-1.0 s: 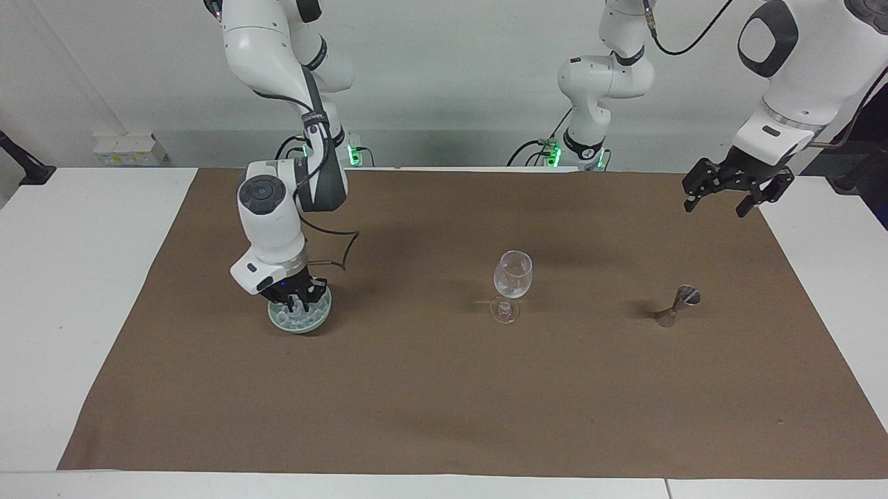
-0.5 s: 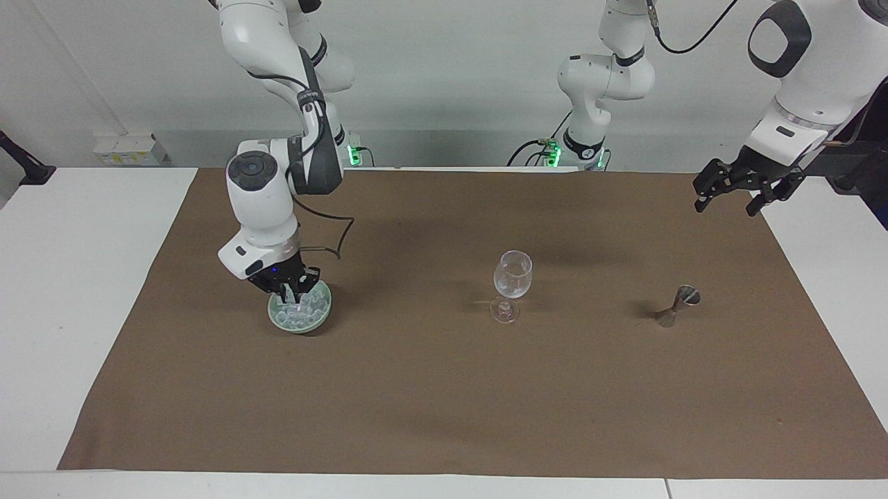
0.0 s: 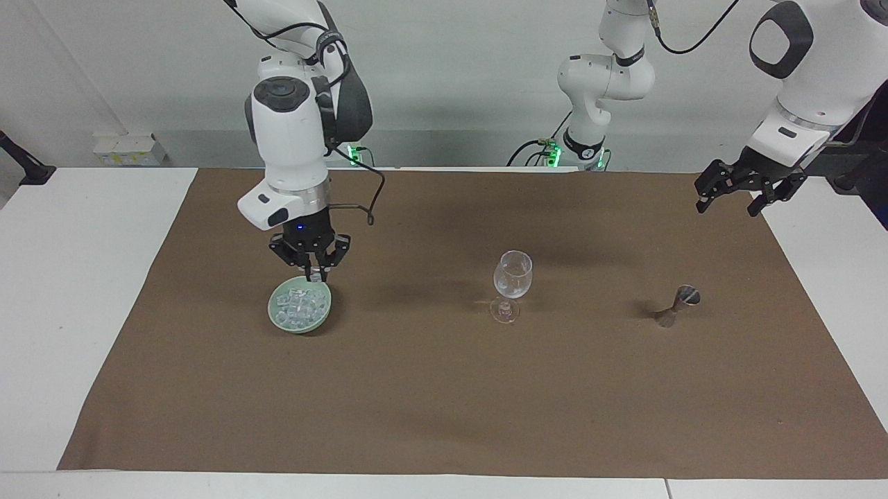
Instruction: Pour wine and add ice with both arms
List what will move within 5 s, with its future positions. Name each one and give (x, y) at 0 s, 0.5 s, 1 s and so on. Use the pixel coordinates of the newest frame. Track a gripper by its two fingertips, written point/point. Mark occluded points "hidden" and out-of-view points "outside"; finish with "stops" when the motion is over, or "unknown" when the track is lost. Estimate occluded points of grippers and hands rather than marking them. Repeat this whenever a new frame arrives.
clear ice cube: (316, 276) (413, 250) (485, 236) (510, 241) (514, 251) (516, 259) (517, 260) (515, 281) stops
robot's right gripper: (312, 278)/(323, 278) (407, 260)/(418, 260) (488, 231)/(499, 230) (505, 248)/(516, 247) (513, 261)/(523, 259) (512, 265)/(523, 263) (513, 264)/(524, 263) (508, 264)/(529, 261) (511, 257)/(535, 253) (446, 225)/(481, 224) (347, 191)/(395, 197)

